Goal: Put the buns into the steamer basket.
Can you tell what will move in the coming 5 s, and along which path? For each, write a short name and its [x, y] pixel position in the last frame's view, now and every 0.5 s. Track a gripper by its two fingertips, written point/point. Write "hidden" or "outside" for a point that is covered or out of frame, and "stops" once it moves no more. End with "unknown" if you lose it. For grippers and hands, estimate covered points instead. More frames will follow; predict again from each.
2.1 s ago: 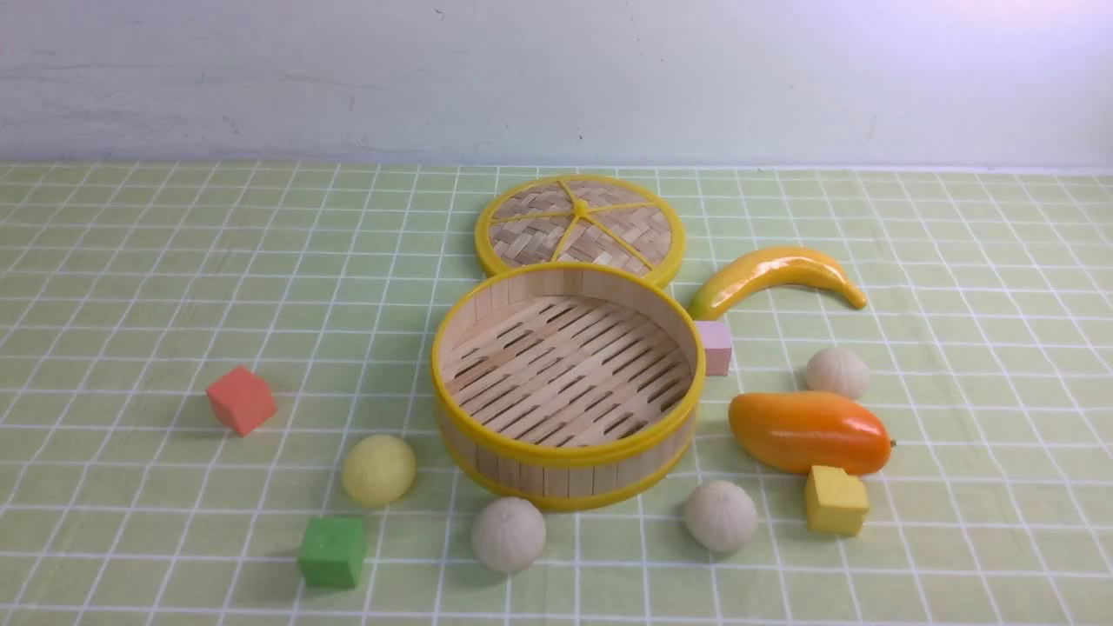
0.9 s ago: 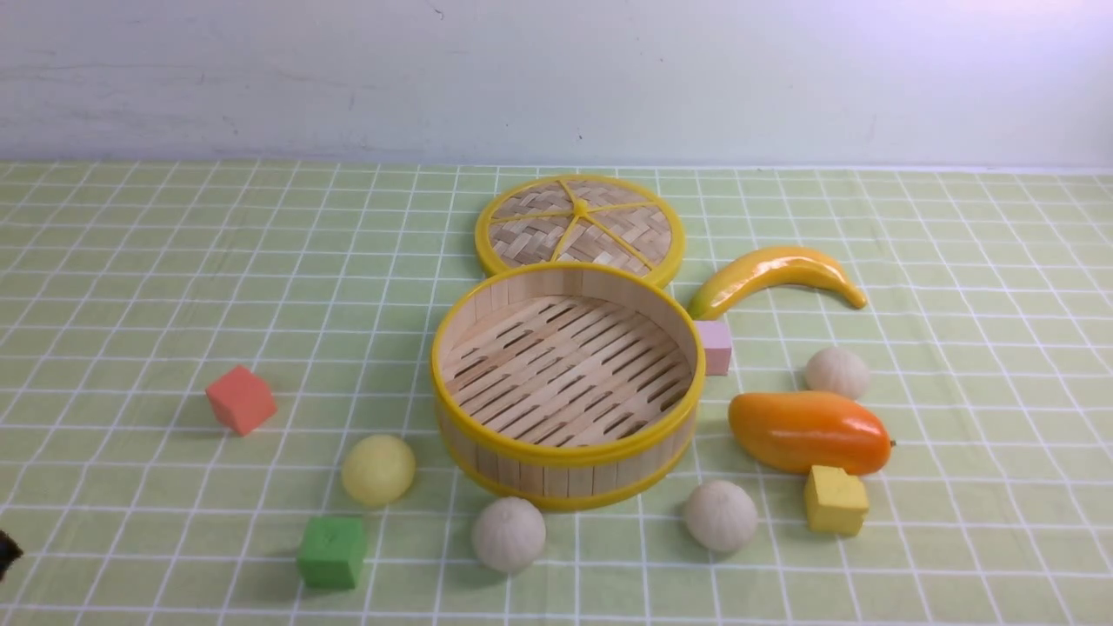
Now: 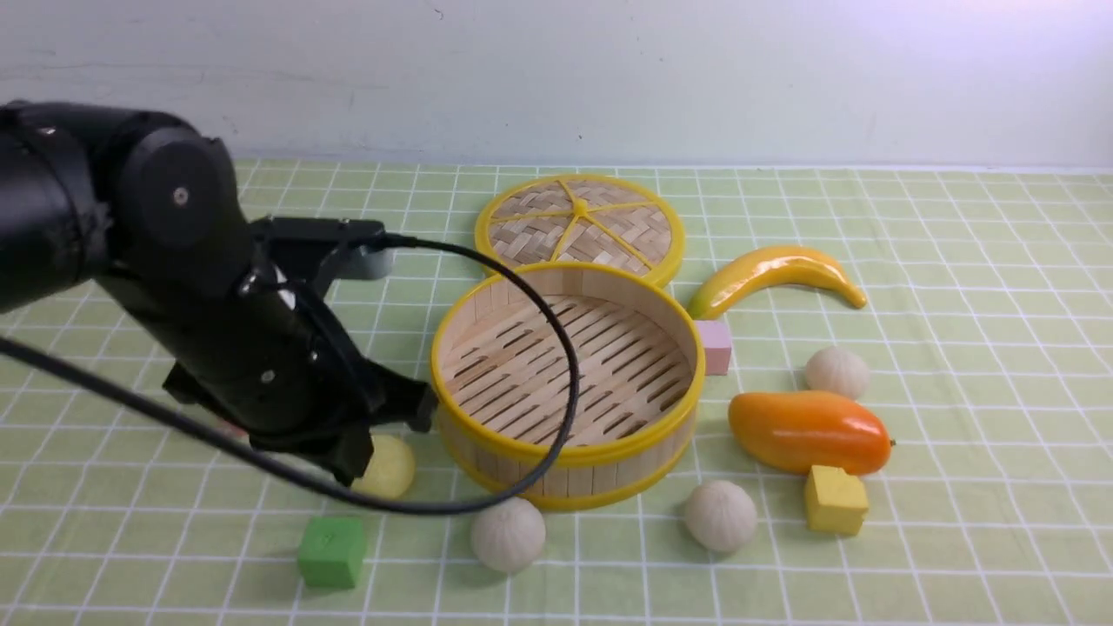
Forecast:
yellow bun: [379, 469] [379, 469] [379, 469] [377, 464] [379, 466] [425, 439] [471, 412] [499, 397] stops
robot's left gripper: [357, 460]/[357, 460] [356, 448]/[372, 451] [366, 456]/[399, 462] [366, 450]/[397, 458] [380, 459]/[386, 461] [377, 367]/[377, 367] [515, 379]/[515, 379] [456, 344]/[507, 362] [498, 548]/[512, 554] [491, 509]/[530, 521] [502, 517]/[534, 526]

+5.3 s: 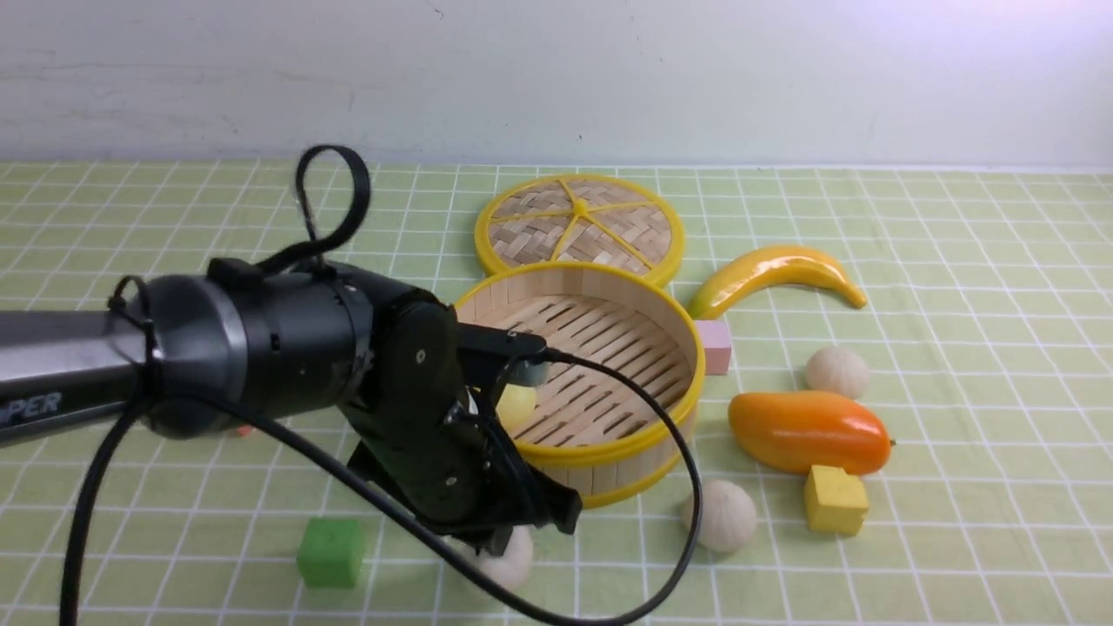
white bun: [497, 553] [565, 384] [588, 412] stops
robot's left gripper: [506, 539]/[506, 539] [567, 367]/[567, 367] [579, 374]/[616, 390] [531, 205]/[531, 205] [211, 536]/[211, 536] [147, 616]/[147, 616] outside stops
robot's right gripper: outside outside outside outside outside outside [1046, 472]/[1097, 468] [829, 527]/[847, 523] [708, 504]/[746, 491] [703, 505]/[740, 495] [727, 478]/[730, 477]

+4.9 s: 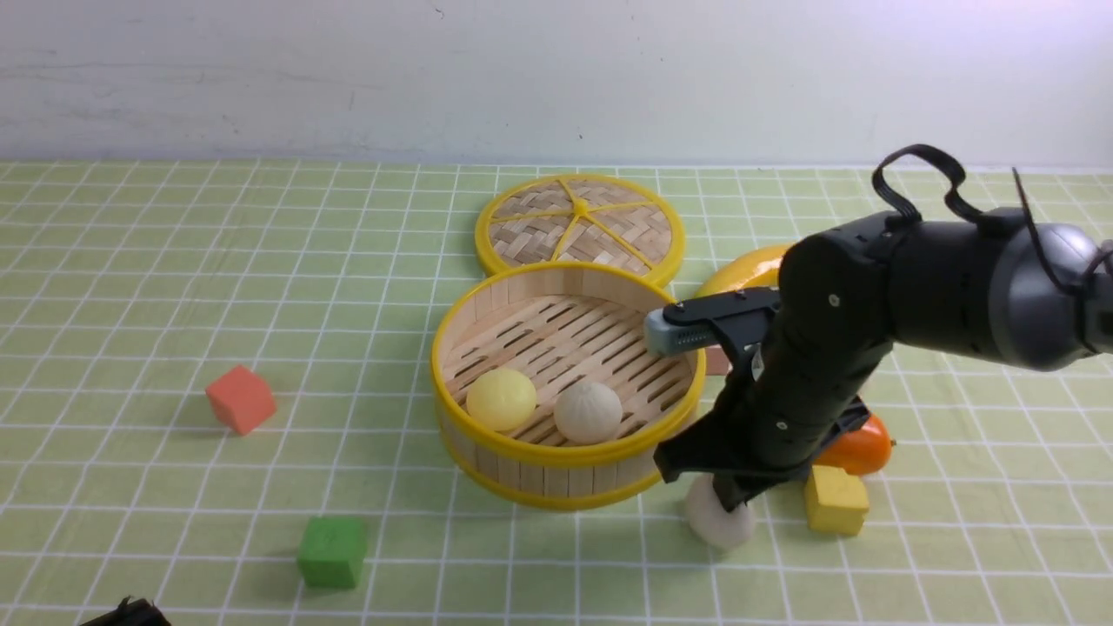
white bun: [720, 511] [689, 447] [658, 383] [654, 369] stops
white bun: hidden hidden [837, 374] [837, 374] [837, 374] [837, 374] [838, 370] [788, 334] [632, 308] [561, 355] [559, 358]
robot's right gripper: [722, 495]/[727, 494] [659, 318]/[663, 318] [652, 362]/[660, 361] [670, 287]/[732, 278] [825, 342]/[868, 344] [820, 349]/[861, 354] [818, 359]/[849, 362] [823, 331]/[826, 331] [578, 321]/[583, 320] [562, 289]/[615, 279] [838, 318]/[838, 318]

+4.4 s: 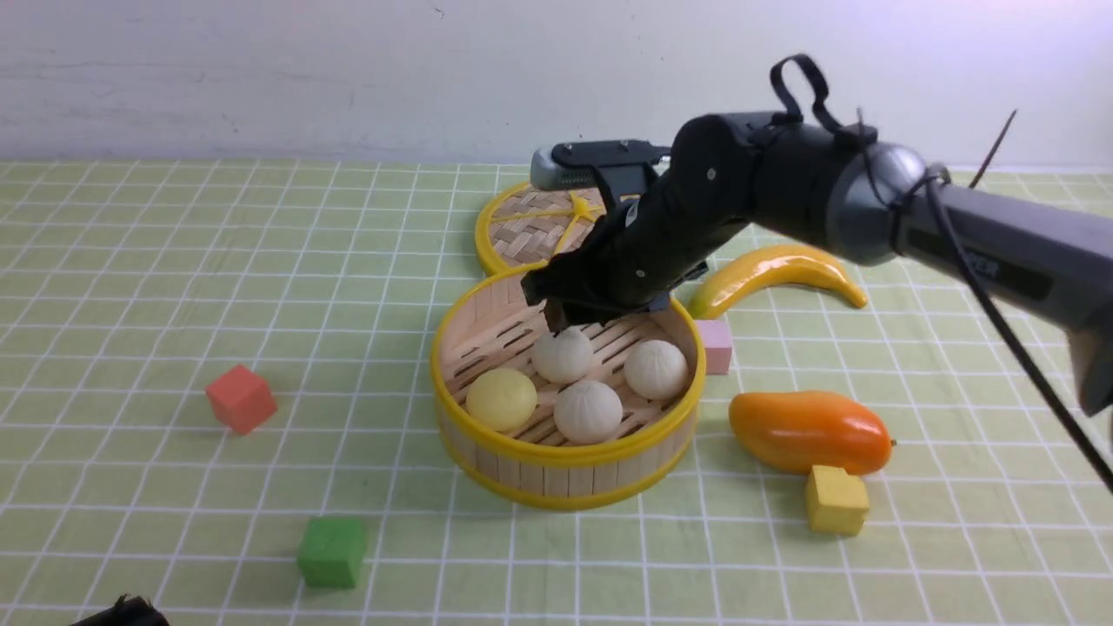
robot's left gripper: [147, 621]/outside [147, 623]/outside [147, 622]/outside [147, 623]/outside [146, 622]/outside [146, 622]/outside [33, 545]/[41, 548] outside stops
robot's right gripper: [552, 315]/[597, 307] [785, 276]/[790, 275] [953, 383]/[953, 383] outside outside outside stops

